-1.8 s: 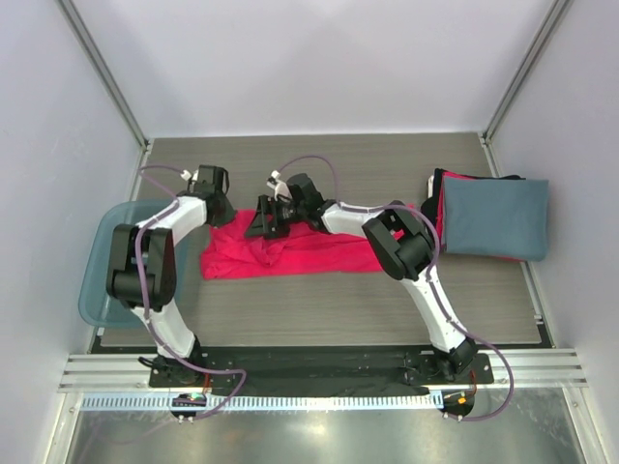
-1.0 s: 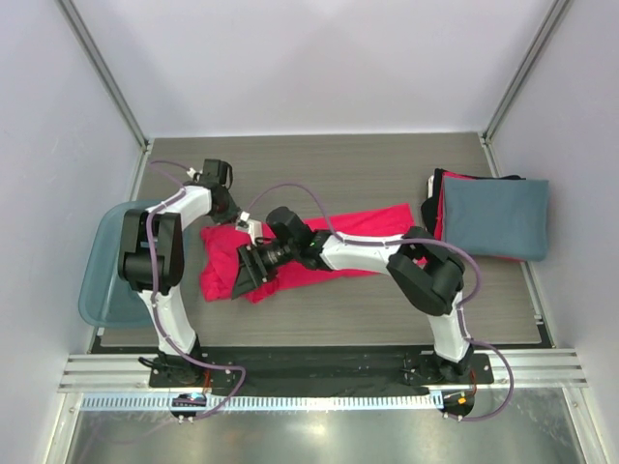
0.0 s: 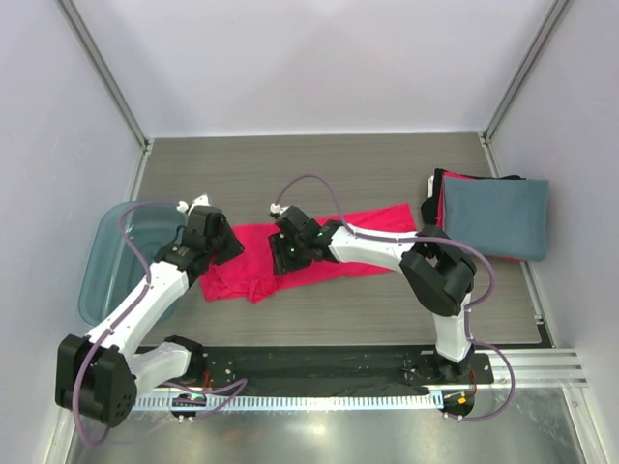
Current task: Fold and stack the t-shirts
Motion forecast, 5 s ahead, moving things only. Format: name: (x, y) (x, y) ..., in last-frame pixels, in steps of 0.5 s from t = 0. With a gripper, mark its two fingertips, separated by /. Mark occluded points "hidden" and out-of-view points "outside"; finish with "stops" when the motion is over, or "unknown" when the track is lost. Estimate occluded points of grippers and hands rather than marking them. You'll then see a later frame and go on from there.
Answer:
robot's left gripper: (234, 250)/(242, 246) (235, 263)/(242, 259) (232, 265)/(239, 262) (226, 261)/(234, 257) (224, 261)/(231, 257) (220, 260)/(227, 256) (215, 261)/(222, 256) (218, 261)/(225, 257) (260, 244)/(268, 242) (297, 229)/(303, 228) (297, 239)/(304, 239)
robot's right gripper: (276, 272)/(288, 268) (281, 275)/(290, 272) (296, 278)/(304, 275) (266, 280)/(272, 277) (248, 313)/(253, 310) (247, 305)/(252, 302) (246, 317)/(256, 310) (270, 280)/(286, 273) (372, 229)/(383, 231) (382, 222)/(387, 222) (380, 223)/(381, 223)

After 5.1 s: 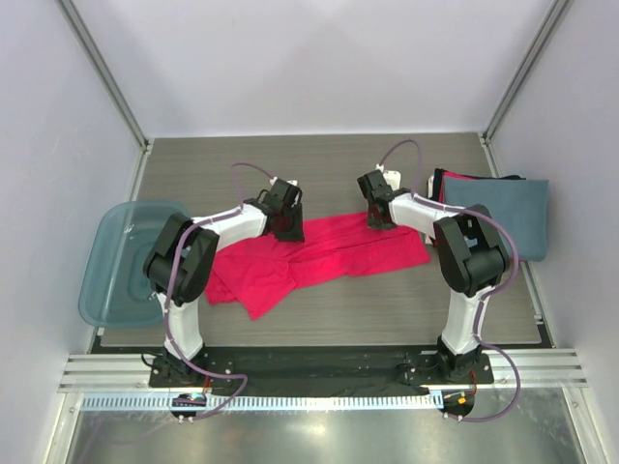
robot's right gripper: (381, 226)/(381, 226) (386, 233)/(386, 233) (360, 227)/(361, 227) (321, 238)/(322, 238) (316, 244)/(317, 244) (321, 254)/(321, 254) (340, 230)/(340, 230) (351, 250)/(351, 250) (373, 237)/(373, 238) (398, 247)/(398, 247) (410, 237)/(410, 237)

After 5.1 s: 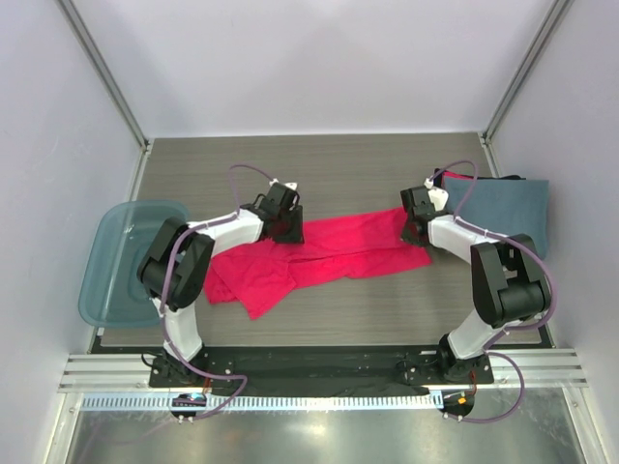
red t-shirt: (309, 257) (309, 257) (309, 257) (309, 257) (309, 257) (309, 254) (303, 247) (304, 241) stops
robot's left gripper: (294, 241)/(303, 241) (256, 237)/(284, 230) (220, 276)/(245, 260) (221, 277)/(246, 258) (223, 286)/(244, 263) (223, 276)/(242, 256) (238, 237)/(256, 221) (273, 182)/(290, 169) (269, 168)/(286, 153) (263, 164)/(281, 148) (271, 162)/(289, 147)
robot's right gripper: (412, 240)/(412, 240) (413, 242)/(413, 242) (406, 239)/(415, 242) (403, 232)/(430, 246) (396, 237)/(422, 251) (394, 238)/(420, 251) (359, 272)/(389, 277) (312, 304)/(344, 304) (343, 270)/(356, 270) (346, 288)/(351, 287) (340, 308)/(344, 308)

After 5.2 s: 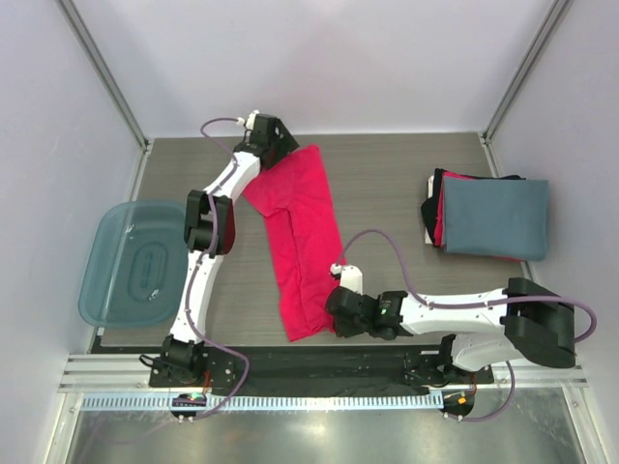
red t-shirt: (305, 240) (305, 240) (305, 240) (305, 240) (308, 236) (313, 230) (317, 224) stops
robot's left gripper: (279, 161)/(297, 146) (262, 157)/(284, 140) (245, 166)/(268, 149) (248, 184)/(266, 170) (254, 186)/(269, 174) (253, 184)/(274, 168) (254, 201)/(277, 185) (229, 224)/(257, 209) (241, 268)/(265, 259) (265, 303)/(287, 296) (273, 307)/(287, 302)
robot's right gripper: (335, 325)/(340, 324) (335, 234)/(350, 235) (336, 183)/(346, 186) (321, 173)/(333, 177) (319, 169)/(321, 170) (338, 164)/(338, 164) (353, 153)/(365, 160) (347, 194)/(374, 203) (357, 273)/(372, 277) (352, 309)/(361, 311) (350, 312)/(350, 312)

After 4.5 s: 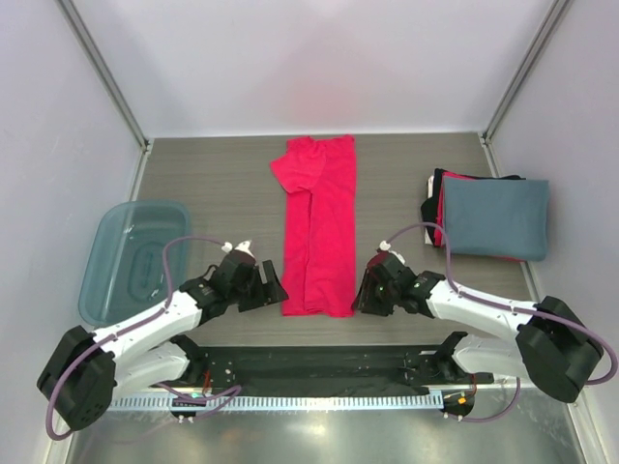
red t-shirt: (318, 223) (318, 223) (318, 223) (318, 226) (318, 214) (318, 201) (318, 196) stops
robot's left gripper: (264, 302)/(287, 295) (272, 307)/(288, 302) (281, 308)/(289, 306) (289, 313)/(289, 313) (288, 283)/(288, 283) (286, 223)/(287, 223) (289, 204)/(289, 204) (278, 192)/(296, 179) (278, 229)/(292, 221) (278, 245)/(291, 237) (279, 250)/(290, 243)
robot's right gripper: (353, 307)/(361, 310) (350, 312)/(350, 312) (351, 314)/(351, 314) (356, 315)/(356, 315) (351, 275)/(351, 275) (352, 216)/(352, 216) (351, 193)/(351, 193) (347, 182)/(364, 190) (364, 224)/(375, 229) (354, 241)/(367, 248) (354, 244)/(354, 244)

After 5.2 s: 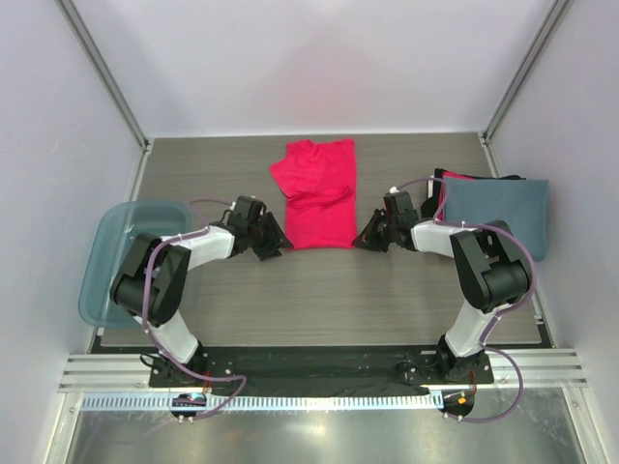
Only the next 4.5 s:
red t-shirt: (318, 193) (318, 193) (318, 188) (320, 199) (323, 237) (322, 225) (324, 219) (323, 215) (322, 210) (322, 204)
robot's left gripper: (282, 253)/(292, 246) (290, 248)/(292, 247) (291, 225)/(291, 225) (288, 258)/(288, 258) (294, 297)/(294, 297) (296, 258)/(296, 258) (289, 223)/(289, 223) (290, 201)/(290, 201) (287, 185)/(288, 185) (276, 186)/(294, 170)
robot's right gripper: (354, 244)/(354, 244) (354, 244)/(354, 244) (354, 225)/(354, 225) (366, 243)/(366, 243) (374, 278)/(374, 278) (372, 240)/(372, 240) (369, 203)/(369, 203) (367, 185)/(367, 185) (359, 173)/(359, 173) (348, 160)/(368, 170)

